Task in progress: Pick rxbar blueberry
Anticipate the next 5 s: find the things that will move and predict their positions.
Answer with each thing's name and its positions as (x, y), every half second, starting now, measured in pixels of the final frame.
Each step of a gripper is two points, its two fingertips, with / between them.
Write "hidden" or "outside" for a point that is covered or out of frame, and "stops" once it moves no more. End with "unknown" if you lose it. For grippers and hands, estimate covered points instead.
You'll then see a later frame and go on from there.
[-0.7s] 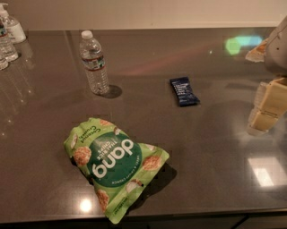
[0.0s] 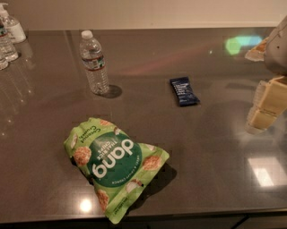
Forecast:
dark blue RXBAR snack bar: (184, 92) (184, 92) (184, 92) (184, 92) (184, 92) (184, 92) (184, 92) (184, 92) (183, 93) (180, 92) (175, 88)
robot gripper: (252, 131)/(247, 57) (239, 126)/(239, 58) (226, 120)/(230, 59) (216, 113)/(222, 59) (205, 110)/(212, 64) (194, 110)/(201, 68) (184, 110)/(191, 72) (182, 108)/(189, 75) (180, 105)/(185, 79) (180, 99)/(182, 83) (182, 89)/(181, 85)

